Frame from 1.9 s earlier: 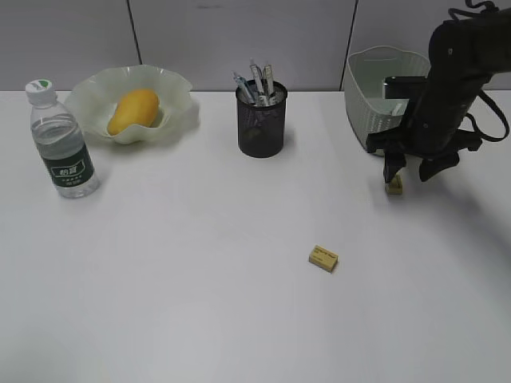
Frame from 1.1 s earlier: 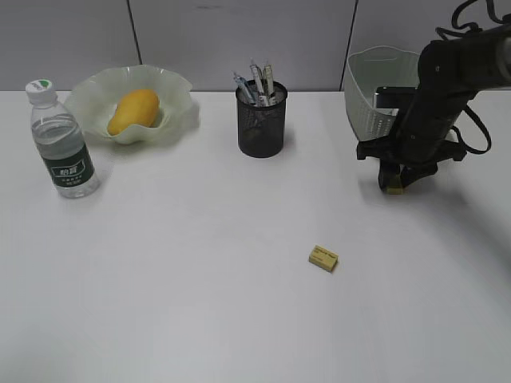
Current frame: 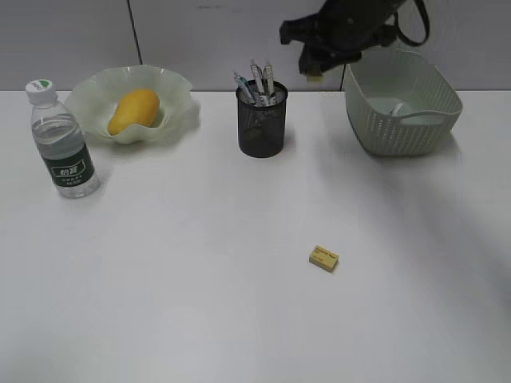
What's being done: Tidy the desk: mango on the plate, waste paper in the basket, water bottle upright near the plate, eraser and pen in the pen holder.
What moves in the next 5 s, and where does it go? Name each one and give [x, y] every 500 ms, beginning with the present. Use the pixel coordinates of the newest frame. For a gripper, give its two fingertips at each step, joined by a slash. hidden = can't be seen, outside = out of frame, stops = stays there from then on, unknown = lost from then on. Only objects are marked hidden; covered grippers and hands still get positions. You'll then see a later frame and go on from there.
small yellow eraser: [315, 73] [285, 60] [267, 87] hidden hidden [255, 134] stops
robot's right gripper: [304, 68]/[319, 68] [274, 51]/[288, 51] [257, 78]/[270, 78] [247, 73]/[276, 70] [258, 65]/[290, 62] [298, 67]/[334, 63] [351, 140]/[387, 127] [339, 208]/[369, 192] [370, 213]/[402, 194] [492, 259]/outside outside

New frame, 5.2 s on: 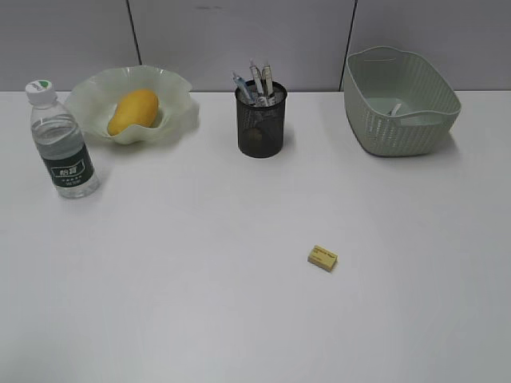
small yellow eraser: [323, 258] [323, 258] [323, 258] [323, 258] [323, 258] [323, 258] [319, 250] [314, 240] [293, 131] [274, 80] [260, 73]
robot's left gripper: outside outside [180, 125]/[217, 146] [290, 180]/[327, 204] [298, 211]/[335, 231] [300, 245]/[338, 270] [305, 247]/[340, 269] [312, 255]/[332, 268] [299, 128]/[320, 137] [231, 55]/[250, 56] [253, 69]/[272, 69]

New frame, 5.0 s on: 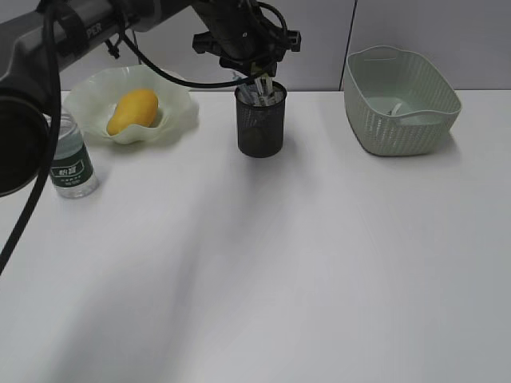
small yellow eraser: [260, 73] [266, 104] [267, 125] stops
robot's left gripper: [253, 69]/[272, 69] [248, 69]/[276, 68] [229, 60]/[260, 63] outside [159, 53]/[197, 64] outside/[9, 151] outside outside outside outside outside

